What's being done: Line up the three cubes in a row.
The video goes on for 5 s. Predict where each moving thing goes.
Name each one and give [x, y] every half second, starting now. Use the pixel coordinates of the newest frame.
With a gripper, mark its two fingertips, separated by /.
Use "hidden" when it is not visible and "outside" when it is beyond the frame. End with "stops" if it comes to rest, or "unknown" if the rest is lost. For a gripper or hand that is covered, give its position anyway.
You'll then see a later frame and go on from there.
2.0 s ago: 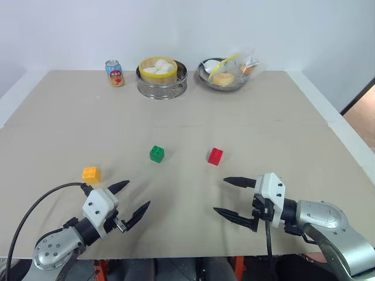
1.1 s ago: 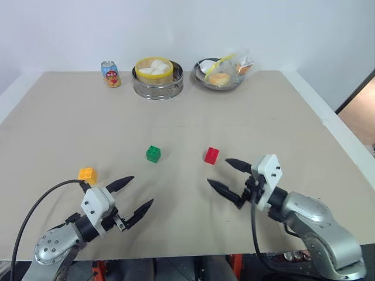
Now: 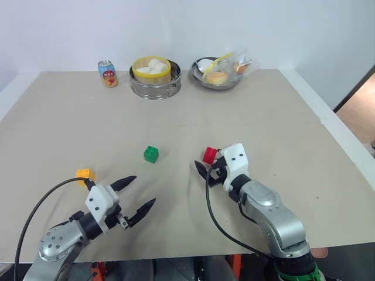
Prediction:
red toy brick: [210, 155] [211, 152] [209, 154] [208, 155] [208, 155] [208, 155] [208, 155] [208, 155] [207, 156] [190, 172] [182, 188]
right gripper: [217, 150]/[195, 160] [219, 147]/[196, 156] [215, 148]/[193, 157] [216, 150]/[193, 160] [219, 148]/[196, 156] [214, 149]/[192, 159] [214, 148]/[193, 157] [213, 150]/[197, 155] [212, 152]/[197, 156] [193, 164]/[182, 179] [178, 181]/[176, 200]

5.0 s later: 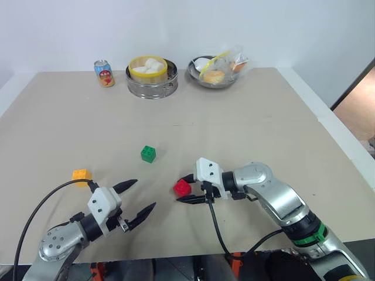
red toy brick: [182, 188] [180, 172] [193, 173] [191, 174] stops
left gripper: [138, 180]/[156, 202] [138, 179]/[158, 201] [138, 180]/[157, 202] [138, 177]/[157, 200] [137, 177]/[156, 200] [137, 178]/[155, 200] [135, 170]/[155, 188] [133, 161]/[156, 173] [134, 153]/[156, 162] [140, 149]/[159, 157] [142, 154]/[156, 158]
right gripper: [178, 181]/[176, 200] [179, 164]/[172, 181] [196, 165]/[183, 179] [195, 167]/[180, 179] [195, 167]/[181, 178] [196, 166]/[179, 183] [186, 161]/[175, 184] [173, 157]/[170, 186] [166, 154]/[167, 187] [167, 149]/[166, 181] [179, 147]/[170, 172]

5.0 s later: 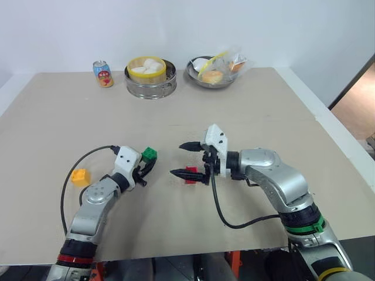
green toy brick: [149, 155] [153, 162] [158, 170] [162, 176] stops
yellow toy brick: [81, 178] [81, 178] [81, 178] [81, 178] [81, 178] [81, 178] hidden [81, 177] [81, 177] [94, 177] [114, 176]
left gripper: [142, 154]/[156, 158] [148, 159]/[158, 167] [156, 166]/[163, 177] [163, 170]/[166, 184] [162, 165]/[166, 189] [147, 158]/[157, 183] [96, 148]/[123, 158] [43, 169]/[78, 163] [57, 174]/[90, 168] [82, 173]/[107, 172] [112, 171]/[126, 176]
right gripper: [179, 147]/[170, 172] [182, 147]/[173, 173] [184, 150]/[175, 176] [186, 152]/[178, 179] [186, 152]/[177, 179] [186, 150]/[178, 177] [182, 149]/[175, 177] [170, 146]/[165, 179] [169, 144]/[165, 177] [172, 144]/[167, 176] [175, 143]/[170, 175]

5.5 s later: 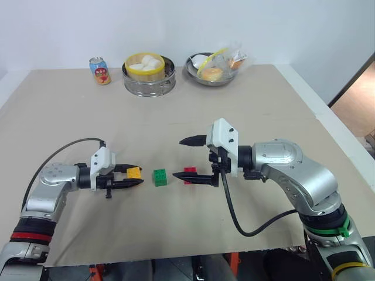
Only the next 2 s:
left gripper: [142, 169]/[144, 180] [144, 172]/[146, 184] [144, 172]/[145, 186] [140, 168]/[143, 190] [138, 165]/[140, 190]
right gripper: [179, 143]/[172, 174] [184, 149]/[176, 179] [187, 152]/[179, 182] stops

